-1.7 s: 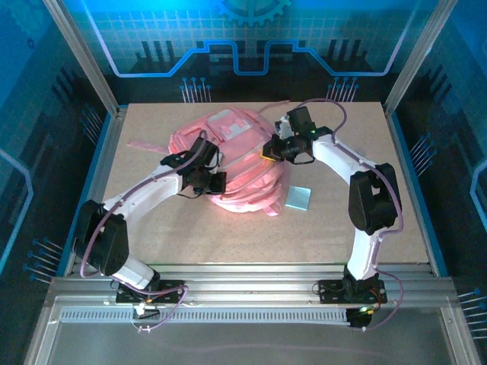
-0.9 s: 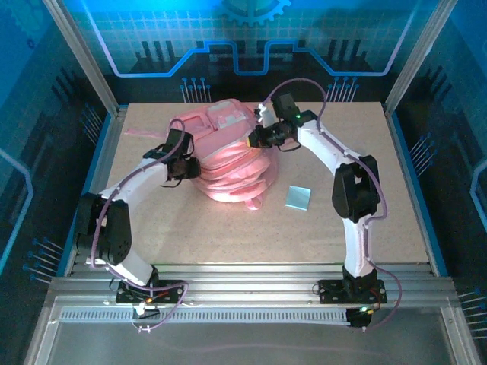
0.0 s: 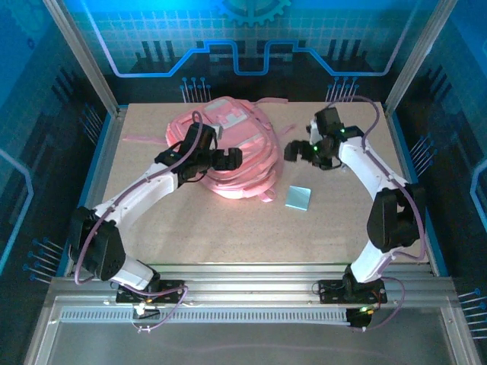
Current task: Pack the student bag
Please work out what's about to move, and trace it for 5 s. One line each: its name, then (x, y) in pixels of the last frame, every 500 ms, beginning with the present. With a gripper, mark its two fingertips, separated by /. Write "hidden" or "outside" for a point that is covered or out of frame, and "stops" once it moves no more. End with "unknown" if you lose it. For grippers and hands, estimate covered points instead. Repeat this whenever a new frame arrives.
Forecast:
pink backpack: (227, 146) (227, 146) (227, 146) (227, 146) (227, 146) (227, 146) (227, 147) (228, 149) (232, 153) (237, 157) (240, 160)
light blue notepad: (298, 198) (299, 198) (299, 198) (304, 195) (313, 188) (317, 186) (316, 187) (313, 187) (293, 174) (273, 160) (259, 152)
robot's left gripper: (211, 156)/(237, 156) (222, 152)/(245, 151) (219, 159)/(243, 158) (217, 161)/(242, 163) (224, 156)/(246, 164) (231, 156)/(240, 162) (234, 155)/(234, 155) (231, 152)/(234, 154) (233, 151)/(233, 151) (248, 145)/(248, 144) (247, 144)/(247, 144)
robot's right gripper: (288, 158)/(312, 164) (283, 197)/(309, 201) (285, 199)/(310, 203) (293, 198)/(309, 202) (308, 182)/(324, 188) (309, 183)/(323, 189) (307, 183)/(322, 189) (305, 184)/(318, 189) (297, 182)/(310, 188) (261, 147)/(273, 153) (255, 147)/(272, 156)

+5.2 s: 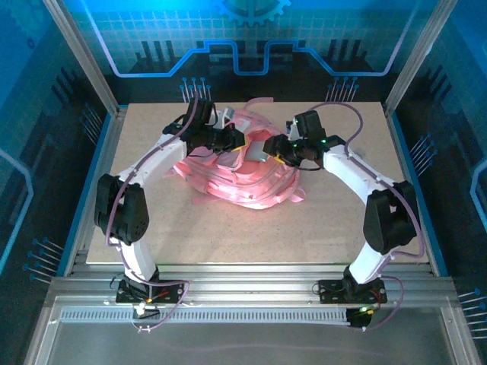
pink backpack: (240, 160) (240, 160) (241, 160) (241, 160) (241, 160) (242, 160) (242, 160) (245, 160) (248, 160) stops
light blue notepad: (257, 151) (256, 153) (256, 154) (256, 154) (256, 154) (257, 153) (259, 152) (263, 151) (264, 153) (272, 154) hidden
small translucent gray stapler: (352, 160) (352, 160) (352, 160) (352, 160) (351, 160) (339, 158) (314, 156) (272, 165) (272, 154) hidden hidden
robot's left gripper: (247, 143)/(247, 143) (247, 144)/(247, 144) (246, 147)/(246, 147) (247, 147)/(247, 147) (247, 147)/(247, 147) (249, 145)/(249, 145) (251, 146)/(251, 146) (255, 145)/(255, 145) (256, 144)/(256, 144) (264, 148)/(267, 146) (238, 150)/(245, 140)
robot's right gripper: (264, 150)/(274, 156) (253, 149)/(256, 151) (310, 143)/(333, 154) (339, 153)/(361, 167) (340, 156)/(356, 167) (346, 156)/(356, 162) (312, 150)/(322, 155) (268, 160)/(278, 165) (258, 152)/(272, 159) (271, 164)/(284, 166) (253, 192)/(266, 189)

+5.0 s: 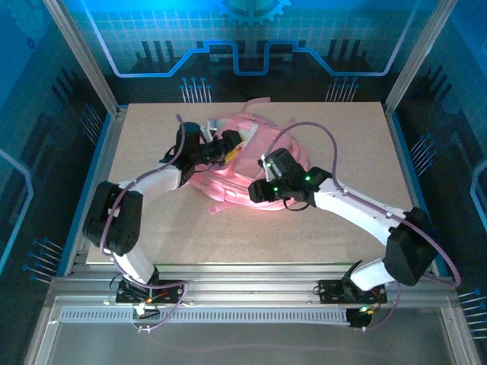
pink backpack: (250, 161) (250, 161) (250, 156) (253, 151) (253, 151) (253, 150) (254, 150) (256, 149) (258, 148) (258, 150) (250, 153)
robot's left gripper: (237, 150)/(244, 140) (217, 163)/(227, 153) (215, 169)/(225, 159) (214, 151)/(222, 143) (218, 159)/(226, 150) (219, 160)/(227, 151) (218, 160)/(227, 151) (218, 161)/(226, 152) (215, 158)/(223, 149) (217, 148)/(225, 139) (215, 161)/(223, 150)
robot's right gripper: (253, 192)/(266, 189) (254, 190)/(265, 189) (258, 187)/(258, 187) (272, 187)/(272, 187) (250, 178)/(260, 176) (247, 179)/(262, 176) (249, 184)/(260, 184) (255, 179)/(257, 178) (262, 179)/(262, 179) (268, 181)/(268, 181) (241, 185)/(241, 185)

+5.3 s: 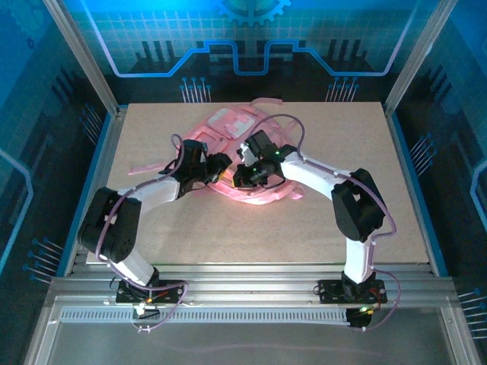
pink backpack: (244, 154) (247, 154) (247, 153) (245, 150) (254, 153) (260, 157) (259, 159) (259, 157) (260, 155) (259, 153) (258, 151)
robot's left gripper: (225, 169)/(231, 162) (237, 168)/(237, 168) (240, 168)/(240, 168) (242, 168)/(242, 168) (232, 161)/(232, 161) (229, 148)/(237, 142) (209, 165)/(221, 151) (228, 171)/(230, 168) (231, 169)/(232, 169) (231, 168)/(232, 167) (229, 162)/(230, 161)
robot's right gripper: (235, 185)/(235, 185) (253, 185)/(253, 185) (265, 183)/(265, 183) (281, 174)/(281, 174) (283, 180)/(283, 180) (247, 188)/(247, 188) (235, 183)/(235, 183) (234, 184)/(234, 184) (250, 184)/(250, 184) (275, 179)/(275, 179) (289, 169)/(289, 169)

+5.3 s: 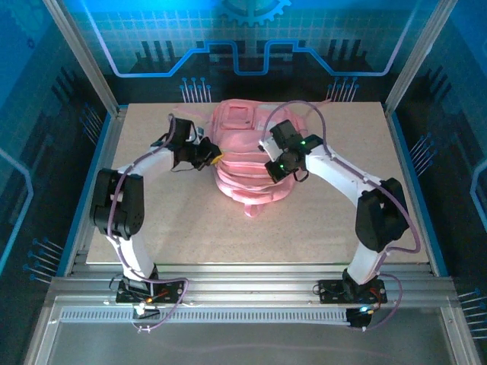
pink backpack: (257, 150) (256, 153) (258, 156) (265, 159) (267, 159) (262, 158) (261, 159) (259, 158) (257, 157) stops
robot's left gripper: (219, 155)/(220, 155) (191, 141)/(206, 123) (217, 165)/(225, 148) (228, 163)/(228, 163) (231, 164)/(231, 164) (225, 161)/(225, 161) (225, 161)/(225, 161) (222, 161)/(222, 161) (221, 162)/(221, 162) (220, 161)/(220, 161) (210, 162)/(219, 146)
robot's right gripper: (273, 173)/(273, 173) (242, 183)/(242, 183) (236, 186)/(236, 186) (247, 190)/(247, 190) (266, 189)/(266, 189) (271, 205)/(277, 204) (243, 192)/(254, 188) (244, 190)/(249, 188) (248, 190)/(248, 190) (274, 185)/(274, 185) (293, 174)/(307, 172)

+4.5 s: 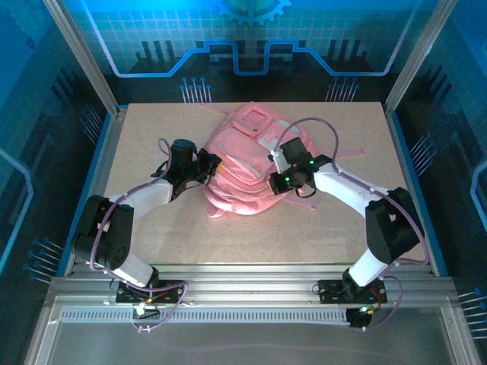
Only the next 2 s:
robot's left gripper: (220, 161)/(220, 161) (211, 162)/(219, 146) (159, 161)/(181, 149) (145, 182)/(170, 175) (149, 176)/(175, 171)
robot's right gripper: (273, 185)/(273, 185) (293, 174)/(306, 172) (327, 179)/(341, 179) (319, 169)/(345, 167) (319, 171)/(345, 170)

